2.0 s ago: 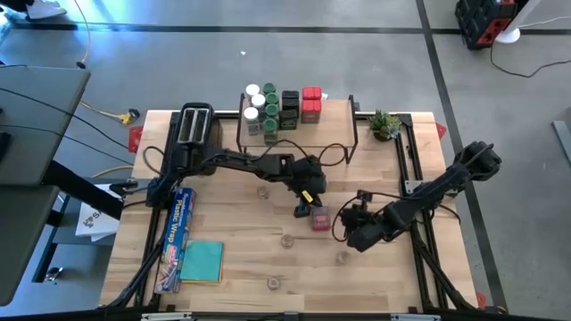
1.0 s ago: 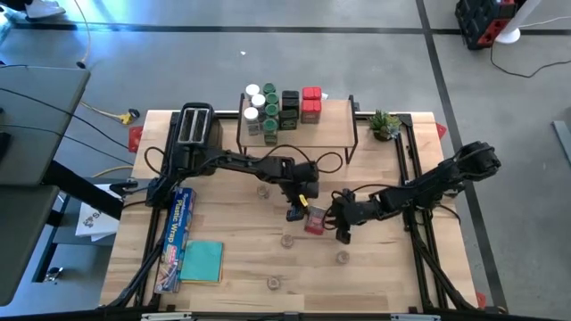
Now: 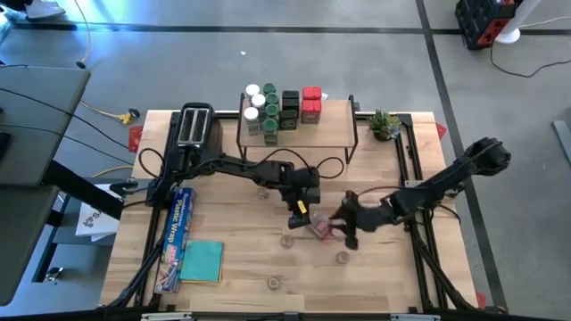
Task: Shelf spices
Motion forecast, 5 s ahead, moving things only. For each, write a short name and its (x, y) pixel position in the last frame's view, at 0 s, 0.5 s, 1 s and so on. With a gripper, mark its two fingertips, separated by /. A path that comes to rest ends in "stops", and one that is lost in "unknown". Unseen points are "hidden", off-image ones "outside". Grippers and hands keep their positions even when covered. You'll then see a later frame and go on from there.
red-lidded spice container: (320, 227) (319, 227) (318, 227) (316, 225) (315, 222) (314, 219) (314, 221) (313, 222) (312, 221) (310, 203) (310, 133)
robot's left gripper: (308, 224)/(308, 224) (314, 218)/(314, 218) (311, 217)/(311, 217) (311, 215)/(311, 215) (309, 214)/(309, 214) (308, 214)/(308, 214) (300, 202)/(300, 202) (277, 205)/(277, 205) (249, 196)/(249, 196) (241, 197)/(241, 197) (241, 196)/(241, 196)
robot's right gripper: (327, 225)/(327, 219) (336, 246)/(333, 238) (334, 241)/(330, 229) (332, 236)/(326, 224) (324, 229)/(319, 218) (318, 219)/(317, 205) (318, 221)/(316, 206) (322, 233)/(314, 216) (318, 227)/(310, 210) (308, 215)/(306, 203) (310, 139)/(310, 127)

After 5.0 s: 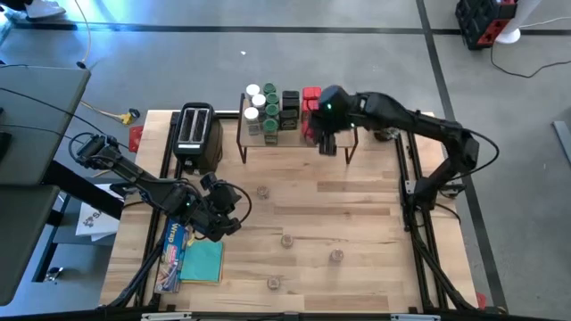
small pink salt jar: (336, 256) (336, 256) (336, 256) (336, 256) (336, 256) (336, 256) (336, 256) (336, 256) (336, 252) (336, 248) (333, 188)
robot's right gripper: (310, 139)/(310, 127) (310, 130)/(312, 115) (312, 133)/(314, 115) (309, 148)/(310, 140) (304, 140)/(304, 136) (301, 152)/(301, 147) (335, 250)/(333, 247) (343, 269)/(334, 252) (333, 266)/(327, 249) (331, 254)/(329, 244) (327, 131)/(331, 122)

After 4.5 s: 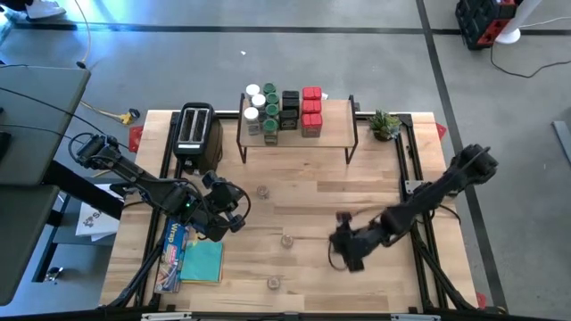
small pink salt jar: (336, 248) (333, 188) (330, 128) (329, 104) stops
small pink salt jar: (286, 241) (286, 241) (286, 241) (286, 241) (286, 241) (286, 241) (286, 241) (285, 237) (315, 175) (333, 128) (329, 116)
robot's left gripper: (245, 192)/(245, 192) (248, 192)/(248, 192) (248, 196)/(248, 196) (248, 199)/(248, 199) (244, 199)/(244, 199) (245, 197)/(245, 197) (246, 205)/(246, 205) stops
robot's right gripper: (331, 254)/(329, 244) (327, 131)/(331, 122) (323, 105)/(327, 98) (323, 105)/(329, 95) (328, 157)/(328, 142) (301, 230)/(296, 215) (286, 248)/(279, 234) (285, 246)/(280, 236) (302, 191)/(302, 180) (329, 126)/(334, 119) (325, 118)/(333, 110)

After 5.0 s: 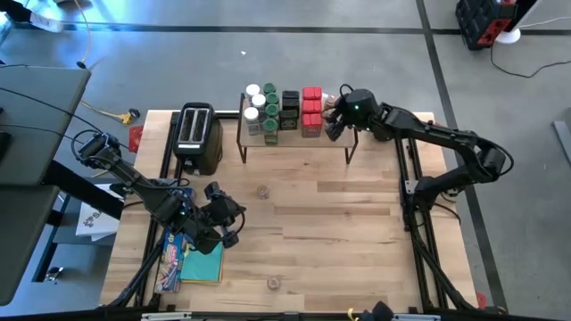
small pink salt jar: (262, 192) (262, 192) (262, 192) (263, 191) (265, 191) (266, 191) (275, 190) (306, 177) (317, 159) (328, 141) (336, 127)
robot's left gripper: (246, 208)/(246, 208) (245, 210)/(245, 210) (238, 208)/(240, 211) (247, 191)/(250, 195) (254, 185)/(255, 186) (260, 190)/(260, 191) (259, 195)/(260, 196) stops
robot's right gripper: (325, 118)/(333, 110) (336, 108)/(346, 98) (324, 182)/(328, 166) (282, 207)/(284, 194) (266, 199)/(269, 187) (261, 197)/(264, 184) (265, 200)/(267, 191) (308, 172)/(314, 164) (328, 135)/(335, 130) (323, 125)/(334, 118) (329, 134)/(340, 125)

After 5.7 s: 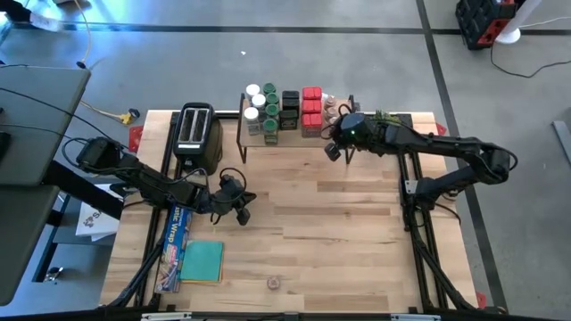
small pink salt jar: (273, 283) (273, 283) (273, 283) (274, 282) (278, 277) (278, 261) (300, 203) (330, 134) stops
robot's left gripper: (256, 195)/(256, 196) (256, 197)/(256, 198) (248, 254)/(248, 255) (259, 292)/(259, 292) (272, 283)/(272, 283) (273, 279)/(273, 279) (258, 248)/(258, 248) (261, 238)/(261, 238) stops
robot's right gripper: (329, 134)/(331, 133) (325, 138)/(326, 137) (299, 233)/(299, 231) (287, 283)/(281, 272) (280, 287)/(274, 270) (274, 279)/(271, 269) (294, 197)/(295, 186) (326, 133)/(331, 124) (325, 135)/(330, 127) (323, 135)/(330, 125) (329, 118)/(337, 108)

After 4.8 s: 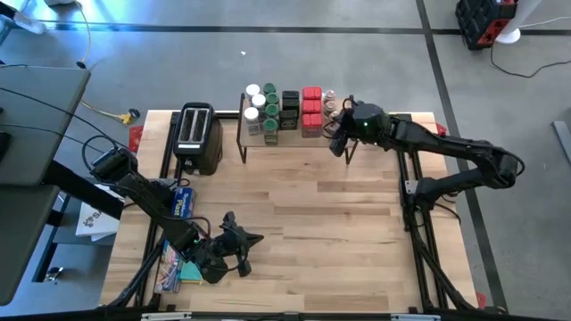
robot's right gripper: (324, 130)/(330, 120) (334, 93)/(341, 86) (329, 92)/(335, 86) (333, 94)/(339, 87) (333, 123)/(337, 115) (332, 117)/(337, 109) (334, 116)/(339, 108) (332, 115)/(337, 108) (330, 113)/(335, 106) (332, 135)/(335, 127) (333, 128)/(337, 120)

